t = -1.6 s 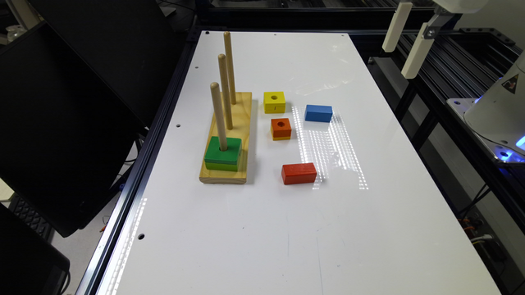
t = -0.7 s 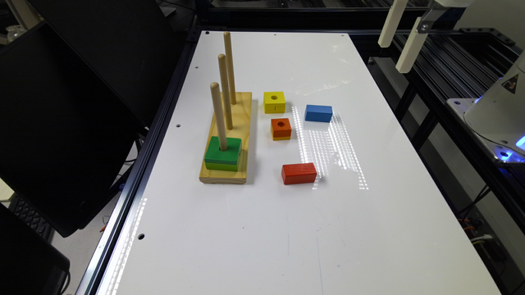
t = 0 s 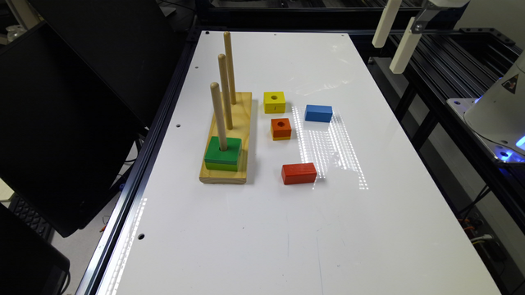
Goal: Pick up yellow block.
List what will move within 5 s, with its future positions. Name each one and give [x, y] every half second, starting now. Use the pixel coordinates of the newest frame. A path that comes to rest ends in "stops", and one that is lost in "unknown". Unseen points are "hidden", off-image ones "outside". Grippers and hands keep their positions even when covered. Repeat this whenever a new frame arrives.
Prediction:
gripper: [380, 56] [369, 55] [358, 54] [350, 49] [335, 45] [327, 40] [312, 39] [300, 34] [299, 32] [297, 33] [291, 52]

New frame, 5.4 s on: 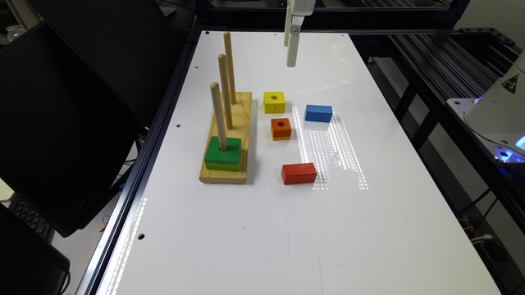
gripper: [289, 50] [287, 57] [284, 63] [281, 73] [280, 72] [278, 84] [274, 83] [273, 85] [271, 93] stops

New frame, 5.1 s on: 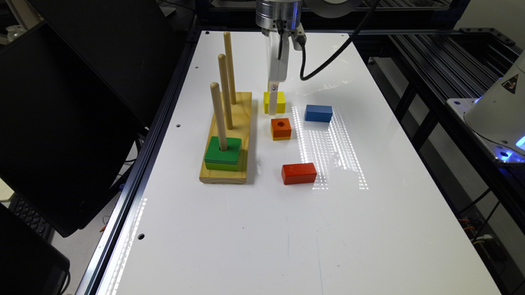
yellow block: [274, 102] [274, 102] [274, 102] [274, 102] [274, 102] [274, 102] [274, 102] [274, 92] [275, 75] [277, 68] [278, 58]
gripper: [272, 96] [271, 100] [271, 100] [271, 100] [271, 100] [271, 100] [271, 100] [270, 92] [272, 75] [274, 70] [275, 59]

